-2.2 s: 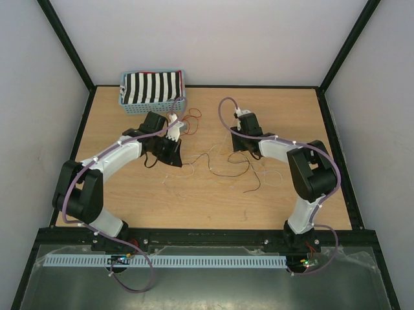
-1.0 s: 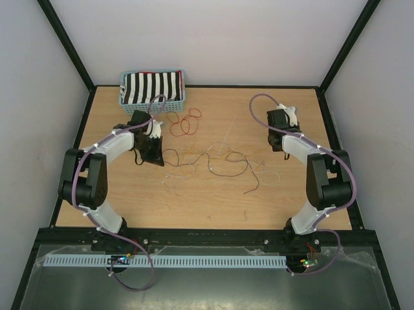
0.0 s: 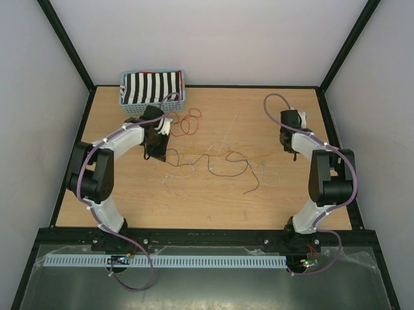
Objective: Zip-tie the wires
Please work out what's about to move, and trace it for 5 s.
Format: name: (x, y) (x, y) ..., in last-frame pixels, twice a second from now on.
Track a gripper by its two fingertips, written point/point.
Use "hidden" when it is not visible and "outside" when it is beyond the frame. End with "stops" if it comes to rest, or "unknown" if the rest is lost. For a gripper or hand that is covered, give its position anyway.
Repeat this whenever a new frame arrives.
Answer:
red wire: (185, 121) (185, 121) (185, 121) (185, 121) (185, 121) (185, 121) (186, 120) (193, 103) (211, 60) (224, 90) (232, 93)
robot's left gripper: (163, 160)/(164, 160) (164, 156)/(167, 156) (161, 156)/(170, 157) (148, 135)/(167, 136) (130, 125)/(153, 125) (129, 129)/(150, 129) (130, 129)/(151, 129) (132, 125)/(152, 127) (144, 106)/(161, 110) (162, 108)/(178, 117) (165, 126)/(180, 130)
robot's right gripper: (303, 151)/(303, 151) (293, 150)/(305, 150) (286, 146)/(305, 145) (277, 138)/(296, 137) (214, 130)/(229, 129) (190, 127)/(202, 127) (195, 125)/(196, 125) (198, 86)/(198, 86) (219, 40)/(219, 40) (235, 57)/(235, 57) (250, 65)/(250, 65)

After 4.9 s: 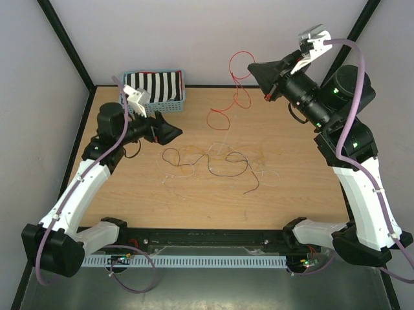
red wire: (232, 91) (231, 102) (228, 105) (227, 108) (232, 113) (236, 121) (233, 141) (224, 153) (221, 156) (222, 157) (225, 158)
robot's left gripper: (165, 124)/(181, 130) (167, 129)/(179, 123) (185, 135)/(196, 128) (201, 139)/(208, 134) (212, 140)/(213, 139) (185, 122)/(185, 122) (189, 128)/(190, 128) (168, 137)/(169, 136) (156, 139)/(156, 138) (156, 144)/(156, 144) (156, 146)/(157, 146)
robot's right gripper: (250, 64)/(250, 64) (247, 70)/(247, 70) (245, 75)/(245, 75) (243, 78)/(243, 78) (249, 78)/(249, 78) (275, 101)/(275, 101) (289, 128)/(289, 128) (271, 147)/(271, 147) (262, 156)/(262, 156) (259, 161)/(262, 160) (252, 153)/(263, 149)

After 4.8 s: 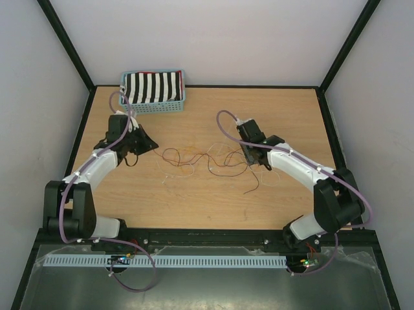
red wire: (223, 158) (230, 157) (235, 157) stops
white zip tie: (227, 135) (227, 135) (227, 135) (227, 135) (227, 135) (226, 135) (226, 125) (228, 122) (230, 128) (230, 131) (229, 127)
robot's left gripper: (156, 146)/(157, 145) (155, 149)/(157, 148) (145, 153)/(153, 148) (136, 146)/(147, 141) (135, 144)/(147, 138) (135, 139)/(147, 134) (137, 134)/(149, 131) (138, 135)/(150, 132) (138, 135)/(153, 132) (139, 134)/(153, 132) (139, 130)/(153, 129)
robot's right gripper: (254, 159)/(262, 155) (245, 142)/(258, 138) (227, 125)/(239, 123) (227, 121)/(237, 121) (228, 124)/(237, 124) (231, 123)/(233, 123) (230, 112)/(230, 112) (227, 104)/(231, 104) (231, 114)/(235, 114) (232, 118)/(234, 118) (231, 115)/(231, 115)

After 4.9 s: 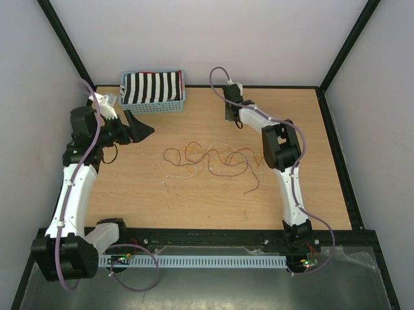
white zip tie: (230, 132) (226, 115) (225, 115) (224, 131) (221, 150) (218, 153) (216, 154) (215, 155) (214, 154) (213, 153) (212, 151)
robot's left gripper: (139, 130)/(153, 129) (137, 125)/(150, 123) (140, 113)/(150, 113) (161, 110)/(169, 113) (184, 108)/(190, 114) (197, 112)/(202, 116) (204, 115)/(208, 119) (207, 117)/(208, 118) (206, 115)/(206, 115) (202, 112)/(202, 112) (201, 111)/(202, 112)
robot's right gripper: (233, 118)/(233, 118) (222, 91)/(222, 91) (216, 75)/(216, 75) (218, 104)/(218, 104) (212, 121)/(212, 121) (209, 126)/(209, 126) (206, 126)/(206, 126) (205, 126)/(205, 126) (205, 129)/(205, 128) (206, 139)/(207, 138) (206, 139)/(206, 139)

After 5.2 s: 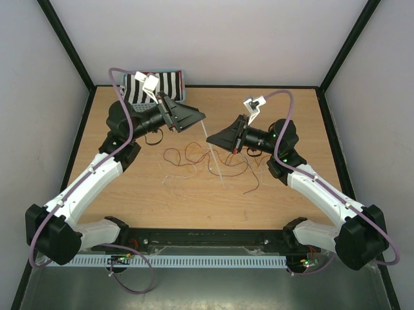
white zip tie: (212, 150) (212, 150) (212, 150) (211, 150) (208, 147) (193, 129) (194, 116) (202, 119) (209, 125) (208, 138) (207, 150)
robot's left gripper: (198, 109)/(204, 113) (195, 115)/(201, 119) (203, 121)/(206, 123) (206, 123)/(207, 124) (205, 123)/(206, 123) (189, 106)/(189, 106) (192, 90)/(192, 90) (202, 89)/(202, 89) (209, 106)/(210, 106) (208, 126)/(208, 126) (210, 135)/(210, 135)
robot's right gripper: (206, 138)/(206, 138) (207, 138)/(207, 138) (207, 138)/(207, 138) (207, 137)/(207, 137) (206, 138)/(206, 138) (215, 139)/(226, 129) (229, 153)/(245, 140) (233, 157)/(250, 143) (237, 158)/(254, 144) (234, 164)/(251, 149) (229, 172)/(241, 159)

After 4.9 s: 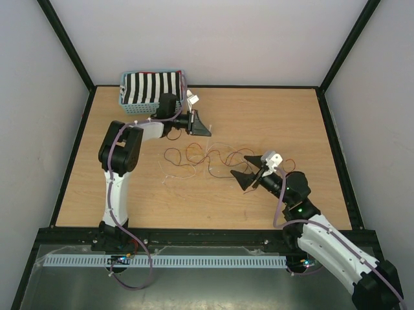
white zip tie: (207, 150) (206, 152) (204, 154) (200, 154) (201, 155) (201, 155) (203, 155) stops
robot's left gripper: (210, 134)/(210, 134) (209, 139)/(209, 139) (207, 139)/(207, 139) (204, 141)/(205, 141) (205, 141)/(205, 141) (206, 141)/(206, 141) (208, 141)/(208, 141) stops
robot's right gripper: (230, 171)/(242, 157) (223, 181)/(232, 168) (216, 185)/(222, 171) (209, 188)/(211, 174) (202, 184)/(203, 172) (197, 178)/(197, 168) (201, 173)/(201, 162) (198, 171)/(198, 161) (203, 169)/(202, 158) (202, 169)/(201, 159) (199, 174)/(199, 163)

